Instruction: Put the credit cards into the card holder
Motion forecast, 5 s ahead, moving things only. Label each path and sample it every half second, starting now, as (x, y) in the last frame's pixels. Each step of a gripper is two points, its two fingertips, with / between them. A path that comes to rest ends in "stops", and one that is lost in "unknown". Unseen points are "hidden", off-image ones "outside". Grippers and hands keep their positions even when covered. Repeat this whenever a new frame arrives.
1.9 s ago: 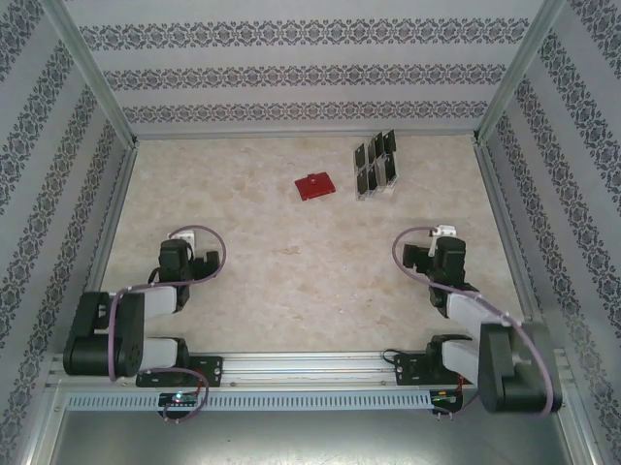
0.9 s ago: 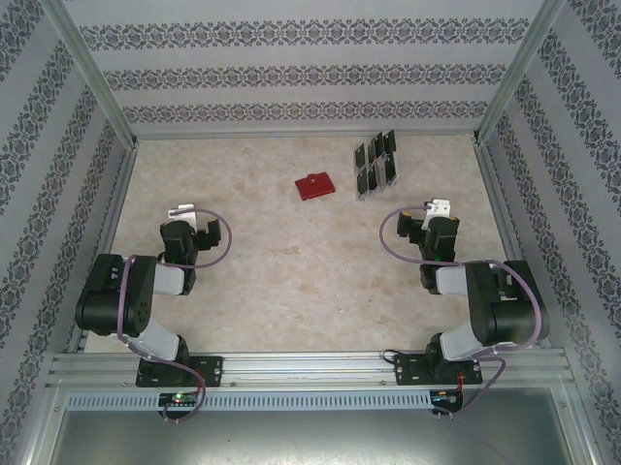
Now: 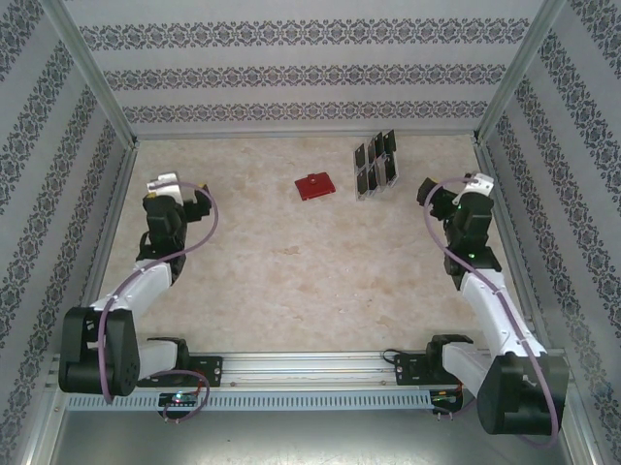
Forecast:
red card holder: (314, 186) (314, 186) (314, 186) (314, 186) (314, 190) (310, 211) (306, 232) (304, 240) stops
robot's left gripper: (163, 192)/(199, 187) (213, 168)/(247, 163) (284, 170)/(314, 170) (300, 177)/(329, 180) (298, 181)/(327, 188) (295, 195)/(323, 206) (273, 244)/(304, 256) (247, 230)/(277, 220) (233, 221)/(257, 203) stops
robot's right gripper: (431, 181)/(463, 195) (388, 175)/(409, 187) (368, 194)/(389, 206) (369, 204)/(391, 216) (371, 201)/(393, 213) (368, 204)/(391, 215) (356, 218)/(380, 226) (320, 230)/(337, 230) (300, 235)/(313, 230) stops

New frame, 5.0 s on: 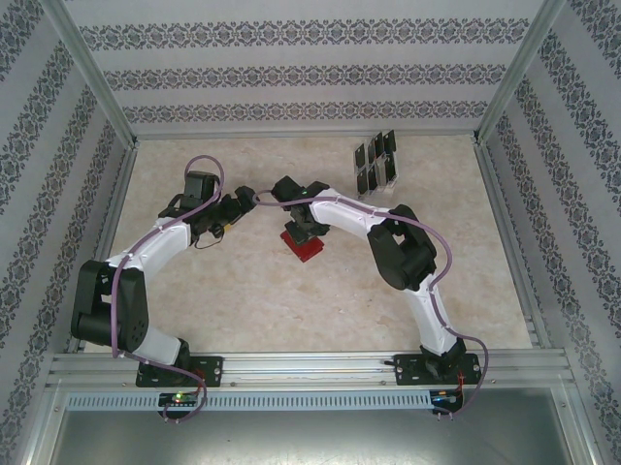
robot's left gripper: (232, 221)/(255, 201) (232, 220)/(255, 200) (238, 220)/(260, 200) (263, 225)/(281, 208) (279, 227)/(292, 214) (289, 223)/(290, 222) (284, 229)/(298, 217) (280, 235)/(296, 223) (276, 240)/(291, 231) (272, 248)/(288, 244) (270, 254)/(285, 252)
robot's right gripper: (301, 239)/(315, 232) (307, 237)/(311, 235) (310, 235)/(310, 235) (308, 230)/(309, 229) (306, 228)/(306, 228) (312, 228)/(313, 228) (326, 232)/(326, 232) (317, 233)/(318, 233) (327, 239)/(327, 239) (338, 245)/(338, 245) (341, 249)/(350, 251)

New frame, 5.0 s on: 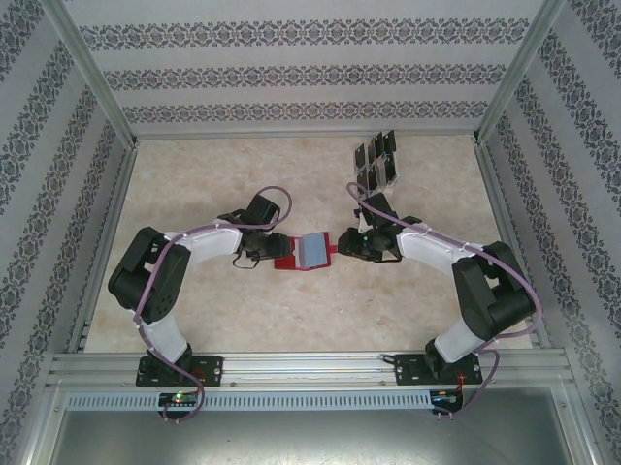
robot's left gripper: (270, 254)/(285, 252) (270, 256)/(286, 255) (270, 254)/(286, 253) (264, 252)/(280, 252) (256, 254)/(272, 255) (256, 254)/(272, 255) (256, 254)/(273, 255) (255, 254)/(272, 254) (251, 256)/(268, 254) (261, 267)/(277, 264) (267, 268)/(282, 265)
robot's right gripper: (341, 249)/(350, 251) (325, 235)/(336, 238) (308, 244)/(319, 247) (312, 246)/(322, 249) (311, 246)/(322, 249) (300, 249)/(313, 251) (290, 247)/(301, 251) (285, 251)/(296, 255) (283, 252)/(294, 256) (282, 252)/(293, 256) (276, 249)/(287, 254)

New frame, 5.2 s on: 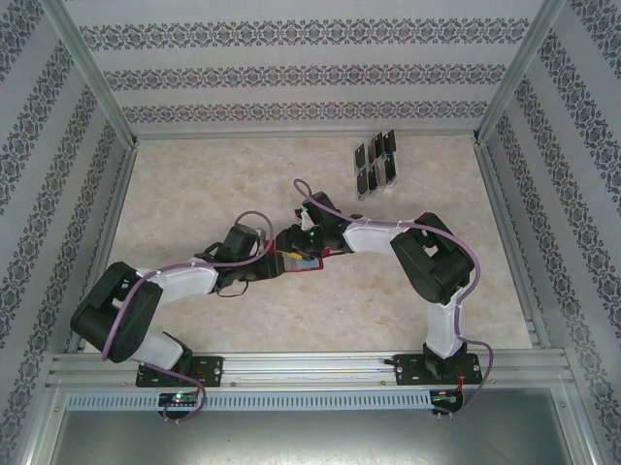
robot's left gripper: (266, 269)/(282, 266) (269, 264)/(284, 263) (268, 262)/(284, 261) (268, 262)/(284, 261) (258, 264)/(279, 263) (241, 263)/(264, 260) (253, 254)/(277, 252) (259, 253)/(282, 254) (254, 254)/(277, 256) (260, 249)/(285, 250) (267, 238)/(293, 239)
robot's right gripper: (276, 249)/(287, 254) (275, 246)/(286, 251) (278, 234)/(289, 241) (293, 232)/(305, 239) (276, 235)/(288, 241) (263, 239)/(275, 246) (282, 225)/(294, 232) (307, 245)/(319, 253) (310, 245)/(321, 252) (333, 182)/(346, 189) (357, 164)/(369, 167)

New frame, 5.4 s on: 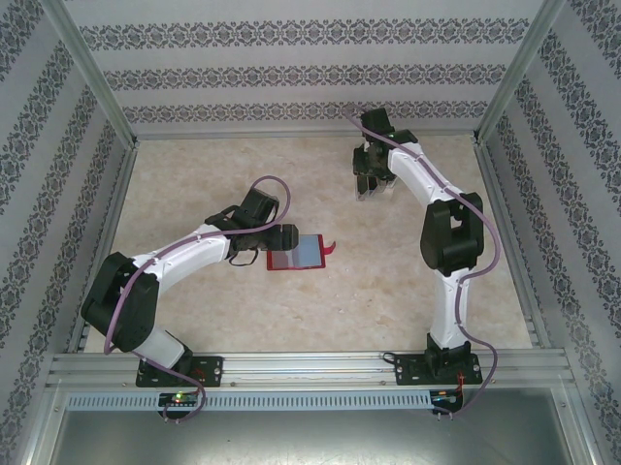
robot's right gripper: (361, 169)/(371, 170) (367, 170)/(375, 171) (361, 174)/(368, 174) (362, 177)/(370, 177) (366, 169)/(373, 170) (370, 172)/(377, 172) stops

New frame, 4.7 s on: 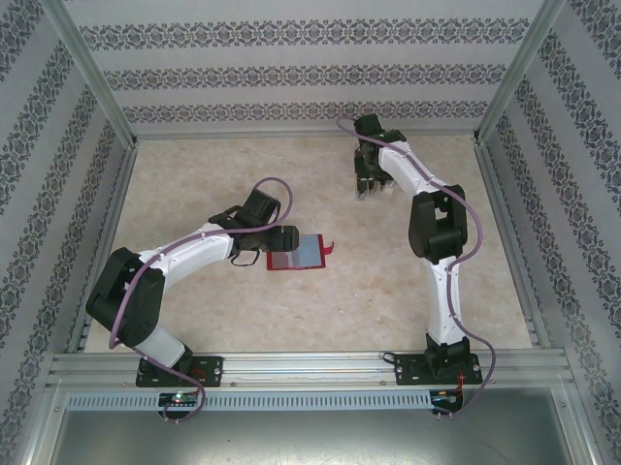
black credit card: (373, 178) (373, 178) (373, 174) (367, 172) (347, 205) (318, 253) (311, 250) (303, 248) stops
robot's left gripper: (266, 240)/(293, 240) (266, 240)/(292, 240) (266, 240)/(293, 240) (263, 238)/(291, 238) (245, 234)/(274, 233) (242, 240)/(274, 243) (244, 249)/(276, 254) (239, 250)/(271, 257) stops
robot's right gripper: (373, 176)/(376, 176) (375, 172)/(376, 172) (372, 172)/(372, 172) (376, 153)/(376, 153) (352, 202)/(353, 203) (326, 250)/(327, 251) (317, 248)/(317, 249) (309, 243)/(309, 243) (303, 248)/(303, 248) (306, 247)/(306, 247) (309, 247)/(309, 247)

